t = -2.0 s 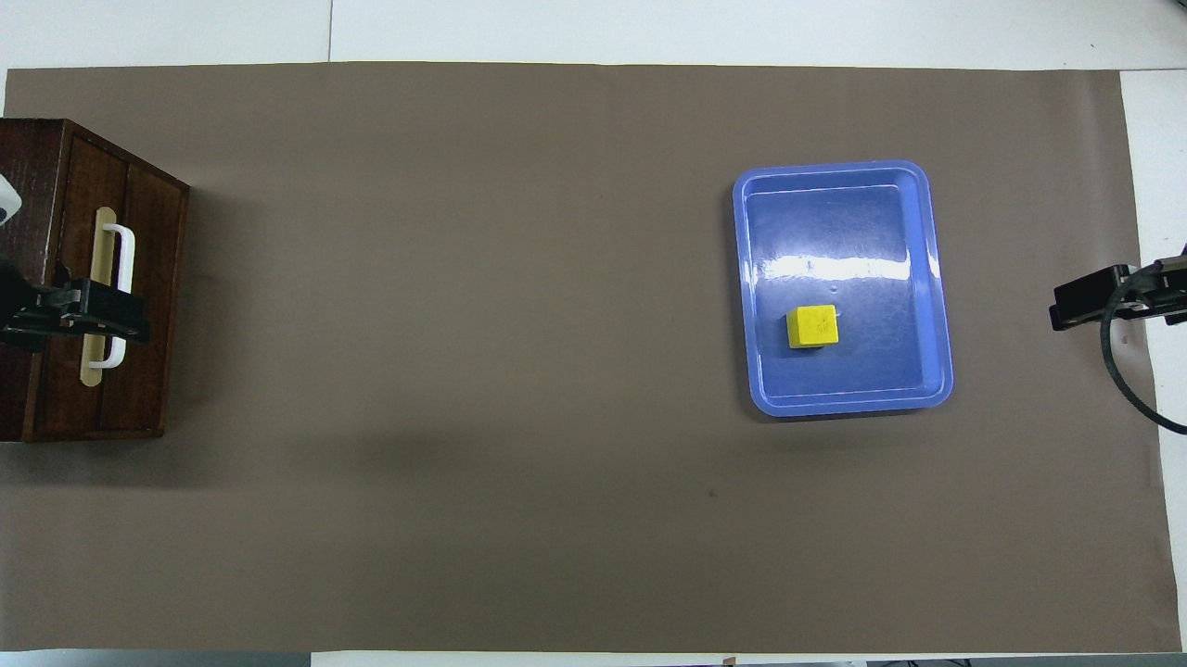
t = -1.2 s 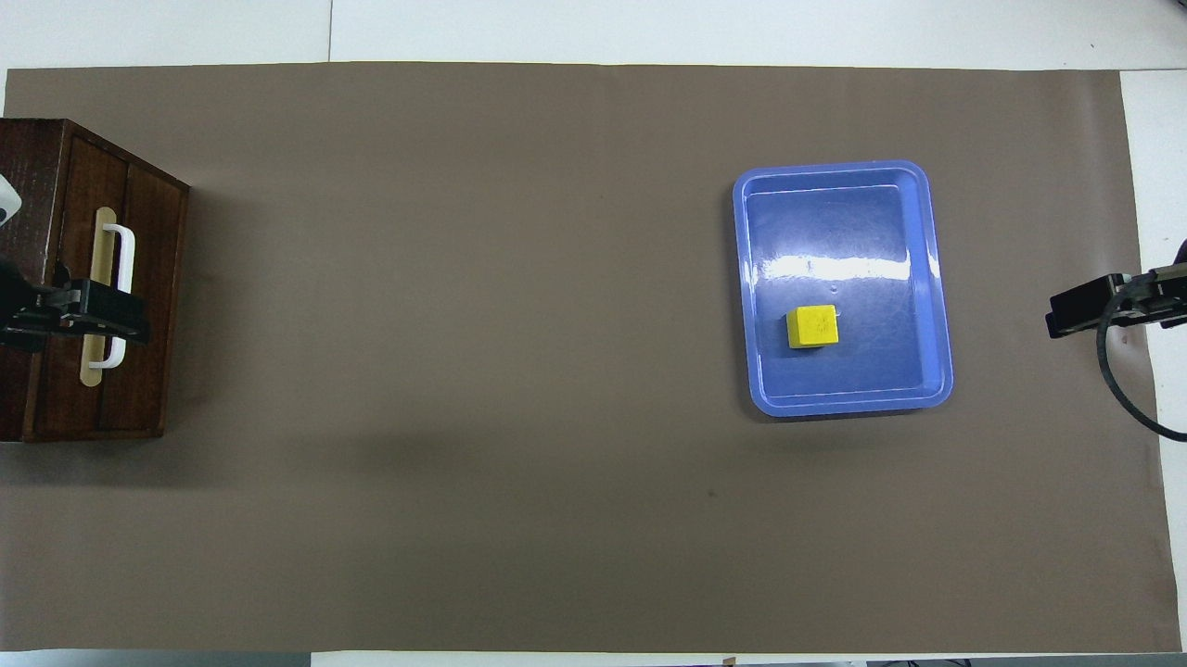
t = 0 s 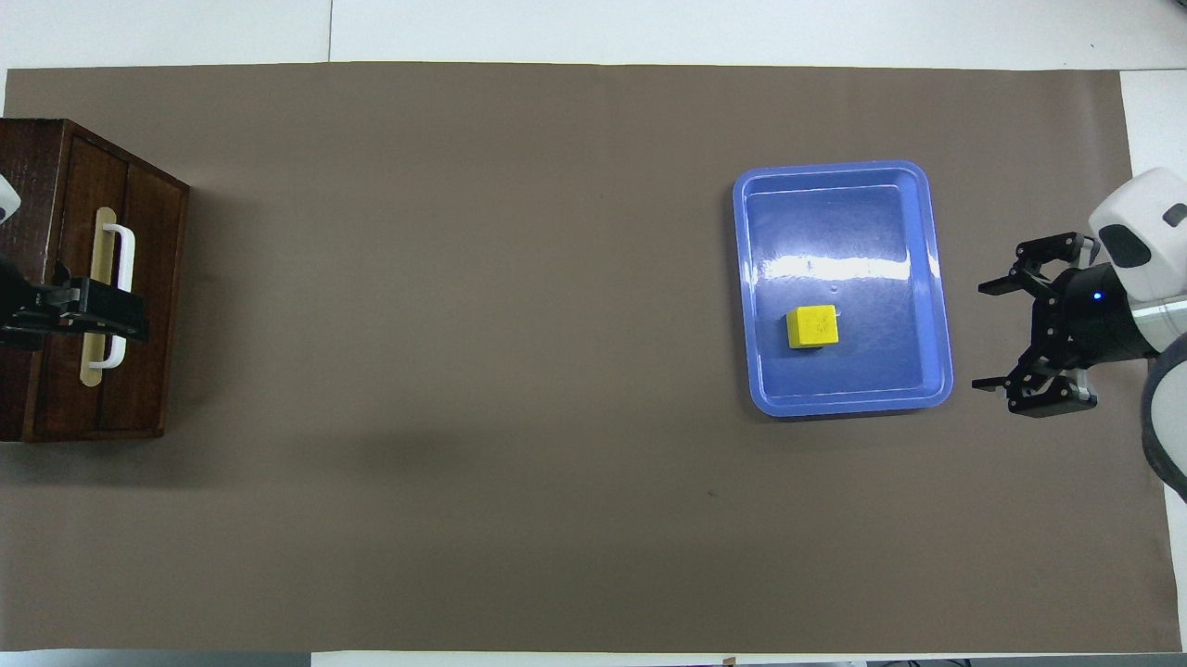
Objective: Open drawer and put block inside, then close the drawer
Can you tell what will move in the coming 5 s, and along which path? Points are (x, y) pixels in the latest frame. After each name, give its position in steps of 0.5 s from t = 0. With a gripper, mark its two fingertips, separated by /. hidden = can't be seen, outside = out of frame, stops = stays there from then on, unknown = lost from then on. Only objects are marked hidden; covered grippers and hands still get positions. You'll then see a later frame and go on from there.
yellow block: (812, 326) (812, 326) (812, 326) (812, 326) (812, 326) (812, 326) (812, 333) (811, 330) (778, 306) (659, 317) (527, 337)
wooden drawer with white handle: (82, 291) (82, 291) (82, 291) (82, 291) (95, 290) (139, 289) stops
robot's left gripper: (138, 330)/(37, 339) (131, 296)/(26, 299) (176, 278)/(80, 267) (195, 286)/(110, 271) (246, 266)/(165, 260) (321, 268)/(244, 266) (316, 252)/(236, 257) (276, 204)/(196, 237) (285, 194)/(235, 262) (324, 205)/(313, 285) (435, 253)/(433, 335)
robot's right gripper: (986, 293)/(981, 381) (891, 273)/(904, 352) (828, 284)/(844, 354) (813, 296)/(832, 360) (817, 297)/(837, 361) (818, 298)/(836, 361) (815, 311)/(827, 353) (814, 304)/(825, 342) (784, 283)/(796, 326) (669, 291)/(680, 338) (535, 314)/(540, 364)

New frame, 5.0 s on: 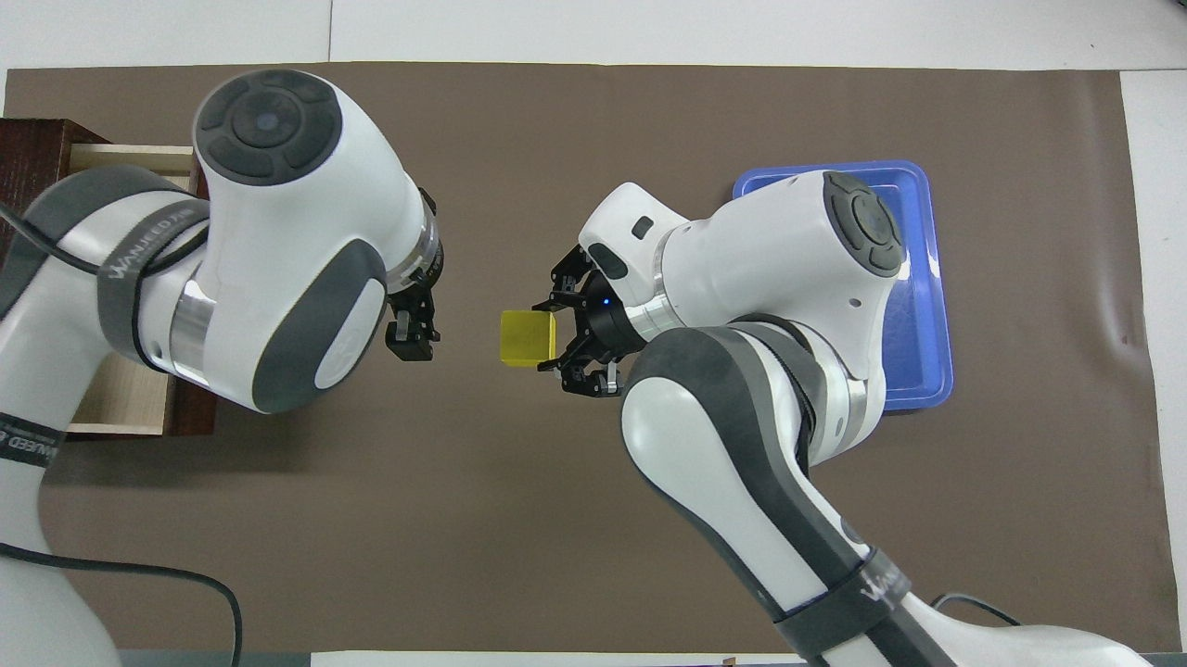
yellow block: (527, 337) (526, 336) (525, 335) (525, 335) (504, 327) (398, 298) (196, 277) (101, 288) (126, 310) (142, 321) (145, 322)
robot's left gripper: (423, 246)/(421, 327) (466, 289)/(466, 370) (505, 292)/(504, 374) (502, 312)/(503, 359) (503, 311)/(503, 358) (425, 275)/(428, 325) (192, 245)/(191, 296) (67, 263)/(66, 312) (127, 289)/(124, 333) (127, 282)/(117, 342) (182, 234)/(182, 317)
robot's right gripper: (542, 312)/(547, 362) (530, 312)/(534, 362) (530, 312)/(534, 362) (530, 309)/(534, 359) (530, 308)/(534, 358) (534, 290)/(538, 375) (545, 283)/(548, 367) (711, 227)/(695, 307) (864, 224)/(821, 293) (1065, 260)/(986, 304) (1180, 309)/(1077, 324)

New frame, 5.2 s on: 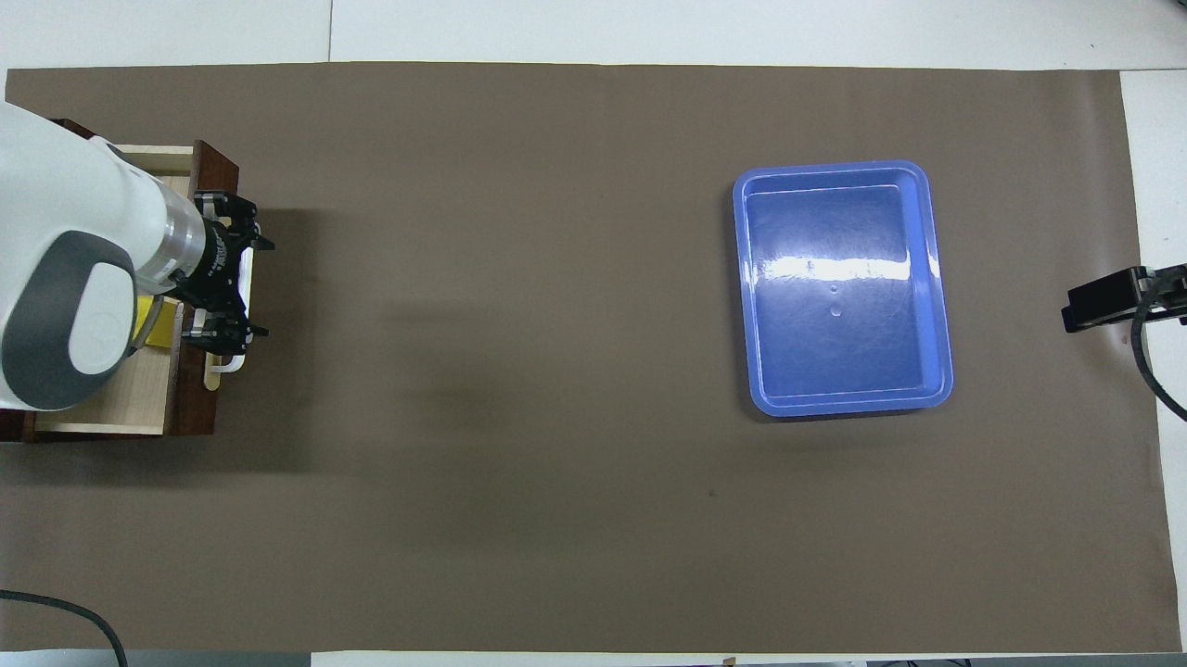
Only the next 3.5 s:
wooden drawer with white handle: (139, 289) (131, 291) (82, 291) stops
robot's left gripper: (259, 247)/(253, 326) (197, 245)/(189, 320) (85, 244)/(75, 320) (91, 222)/(58, 299) (194, 292)/(110, 337) (185, 326)/(87, 353) (196, 336)/(97, 347) (181, 319)/(81, 327)
robot's right gripper: (1181, 312)/(1074, 319) (1167, 304)/(1060, 308) stops

